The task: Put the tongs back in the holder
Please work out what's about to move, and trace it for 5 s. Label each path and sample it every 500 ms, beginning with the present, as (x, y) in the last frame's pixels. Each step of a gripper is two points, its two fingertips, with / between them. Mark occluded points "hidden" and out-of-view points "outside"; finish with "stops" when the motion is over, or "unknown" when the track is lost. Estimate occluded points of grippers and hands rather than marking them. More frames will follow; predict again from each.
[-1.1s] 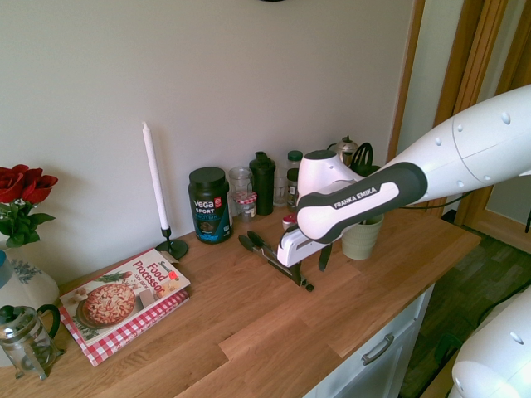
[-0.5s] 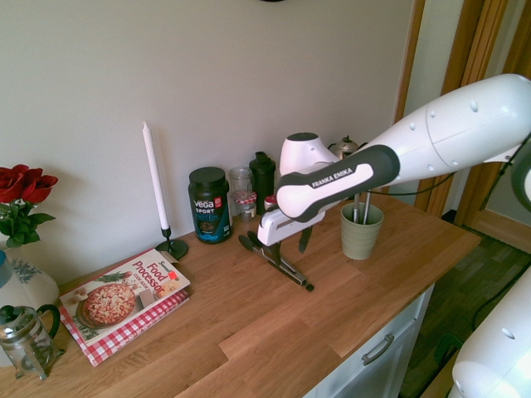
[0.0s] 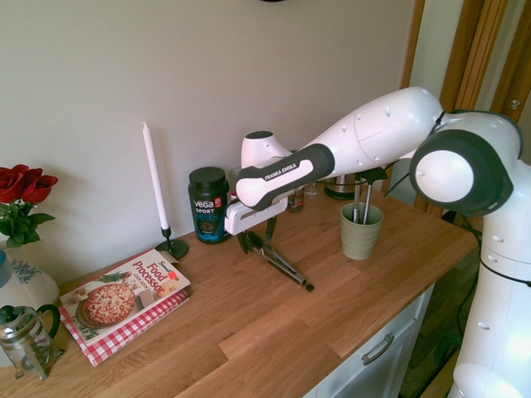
metal tongs with black tips: (275, 260) (275, 260) (275, 261) (274, 263) (272, 261) (270, 240) (297, 196) (344, 160) (365, 160) (362, 174) (352, 192)
robot gripper: (246, 254)/(268, 242) (242, 265)/(265, 250) (245, 267)/(263, 254) (250, 266)/(261, 257) (255, 261)/(260, 256) (254, 237)/(259, 232) (280, 186)/(286, 182) (333, 148)/(339, 145) (355, 147)/(362, 146) (353, 159)/(361, 159) (342, 175)/(350, 175)

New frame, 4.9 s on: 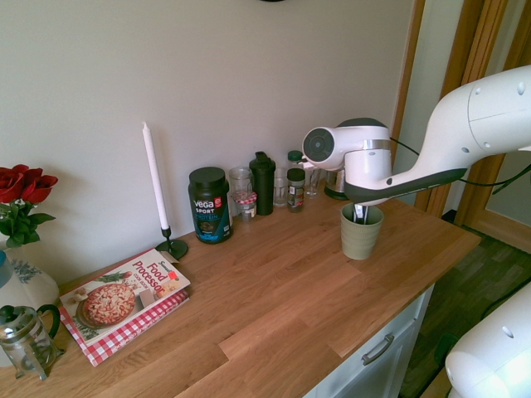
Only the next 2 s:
metal tongs with black tips: (353, 188) (350, 201) hidden (351, 206) hidden
robot gripper: (344, 172)/(351, 172) (340, 184)/(347, 183) (333, 191)/(360, 190) (320, 182)/(354, 181) (285, 218)/(321, 216)

